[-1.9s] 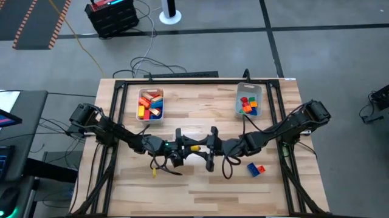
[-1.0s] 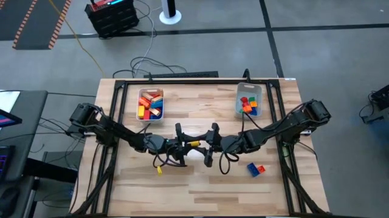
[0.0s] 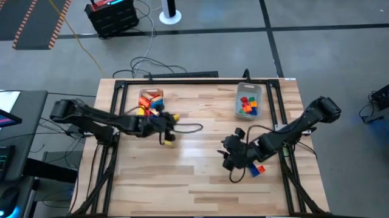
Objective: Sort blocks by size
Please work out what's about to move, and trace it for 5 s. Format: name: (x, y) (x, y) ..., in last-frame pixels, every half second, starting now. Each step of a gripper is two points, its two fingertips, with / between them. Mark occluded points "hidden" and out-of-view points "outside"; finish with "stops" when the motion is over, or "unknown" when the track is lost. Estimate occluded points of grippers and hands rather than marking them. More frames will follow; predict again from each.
small yellow block: (176, 117) (173, 118) (192, 121) (218, 110) (234, 106) (238, 108) (239, 111) stops
robot's left gripper: (179, 116)/(180, 119) (170, 113)/(171, 116) (195, 129)/(195, 132) (221, 113)/(222, 116) (238, 108)/(238, 111) (242, 107)/(242, 110) (244, 103)/(244, 112) (224, 115)/(223, 122) (203, 123)/(202, 131) (189, 133)/(189, 140) (190, 142)/(190, 150)
robot's right gripper: (217, 150)/(221, 141) (221, 154)/(225, 145) (227, 139)/(232, 131) (238, 134)/(245, 127) (241, 147)/(248, 140) (240, 152)/(247, 145) (243, 153)/(250, 146) (253, 169)/(259, 162) (249, 168)/(256, 161) (248, 170)/(255, 162) (237, 157)/(240, 152)

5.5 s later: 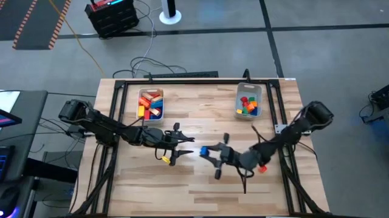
large blue block: (204, 151) (196, 147) (188, 143) (179, 139) (164, 114) (153, 95) (155, 96) stops
robot's left gripper: (194, 142)/(193, 152) (195, 144)/(194, 154) (195, 148)/(194, 154) (189, 138)/(189, 144) (159, 104)/(162, 108) (153, 93)/(158, 99) (155, 85)/(160, 91) (157, 93)/(162, 99) (157, 94)/(161, 100) (158, 95)/(161, 102) (163, 95)/(166, 103)
robot's right gripper: (201, 154)/(203, 147) (182, 150)/(184, 142) (180, 150)/(182, 142) (198, 151)/(200, 139) (239, 160)/(244, 151) (251, 169)/(256, 160) (260, 175)/(266, 166) (263, 173)/(269, 166) (259, 170)/(265, 162) (256, 160)/(260, 155) (251, 120)/(257, 116)

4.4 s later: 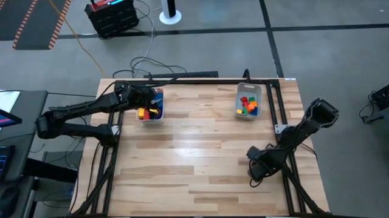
small red-orange block: hidden hidden (244, 103) (241, 96) stops
robot's left gripper: (158, 95)/(161, 102) (163, 96)/(166, 103) (160, 107)/(162, 114) (149, 114)/(151, 122) (152, 127)/(153, 136) (149, 146)/(145, 155) stops
robot's right gripper: (256, 163)/(260, 159) (252, 127)/(257, 122) (246, 107)/(253, 102) (249, 106)/(256, 100) (246, 117)/(249, 109) (244, 122)/(245, 114) stops

